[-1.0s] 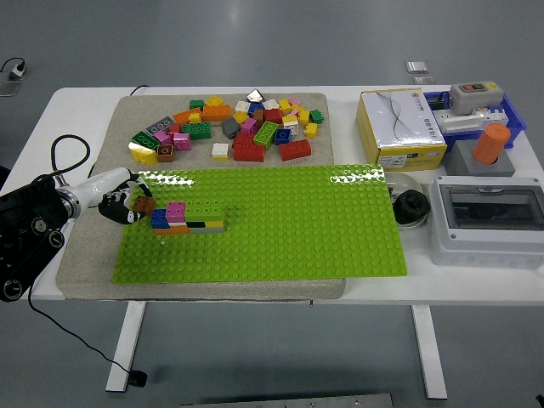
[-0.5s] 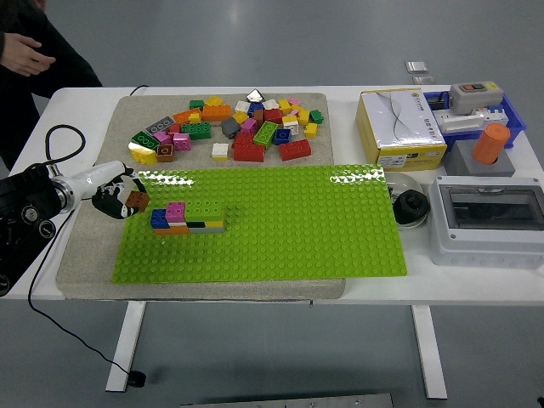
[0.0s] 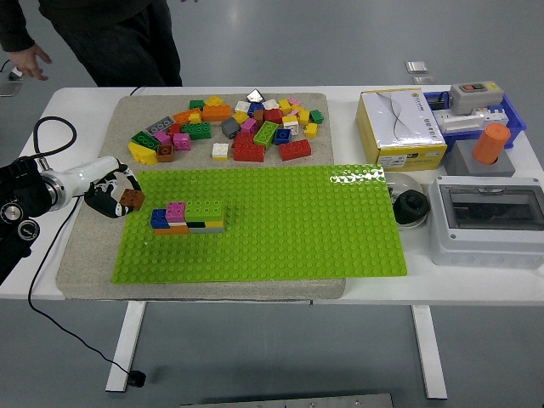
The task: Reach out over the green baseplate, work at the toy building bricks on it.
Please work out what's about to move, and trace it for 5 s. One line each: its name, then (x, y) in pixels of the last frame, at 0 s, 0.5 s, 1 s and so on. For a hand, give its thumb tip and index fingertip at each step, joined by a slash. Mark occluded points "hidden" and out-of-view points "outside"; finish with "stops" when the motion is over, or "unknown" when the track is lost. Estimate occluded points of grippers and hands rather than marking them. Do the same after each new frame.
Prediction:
brown square toy brick: (132, 200) (138, 206) (141, 206) (153, 210) (157, 212) stops
white and black robot hand: (132, 209)/(140, 190) (137, 215)/(144, 196) (143, 214)/(147, 196) (153, 220)/(159, 201) (155, 222)/(162, 202) (160, 223)/(166, 203) (161, 223)/(167, 204) (162, 226)/(169, 203) (162, 225)/(168, 202) (145, 217)/(152, 188) (144, 218)/(151, 186)
human hand on the left: (50, 62)/(46, 78) (133, 65)/(133, 82) (161, 47)/(163, 59) (170, 52)/(173, 66) (167, 65)/(170, 77) (167, 65)/(168, 77) outside outside outside outside (133, 8)/(125, 19)
human hand on the right: outside (269, 39)/(275, 45) (306, 83)/(314, 85) (321, 83)/(329, 84) (309, 81)/(313, 85) (306, 83)/(312, 86) (305, 83)/(311, 86) (306, 80)/(309, 84) (303, 81)/(308, 85) stops

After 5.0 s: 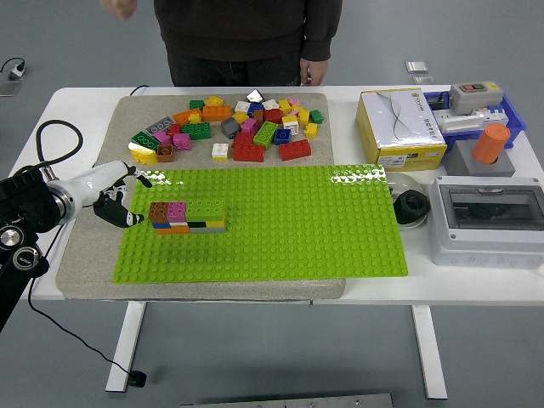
white and black robot hand: (144, 218)/(151, 186) (149, 230)/(156, 200) (151, 235)/(159, 203) (153, 239)/(161, 205) (155, 241)/(162, 206) (157, 243)/(164, 208) (158, 242)/(166, 206) (145, 223)/(152, 187) (111, 198)/(117, 159) (92, 196)/(93, 156) (102, 190)/(99, 149)
human hand on the left: (133, 8)/(125, 19) (130, 71)/(128, 72) (142, 52)/(138, 52) (137, 41)/(133, 40) (106, 38)/(102, 37) outside outside outside outside outside outside
human hand on the right: (303, 83)/(309, 86) (303, 83)/(310, 87) (258, 84)/(268, 92) (193, 70)/(204, 81) (119, 50)/(125, 63) outside outside outside outside outside outside

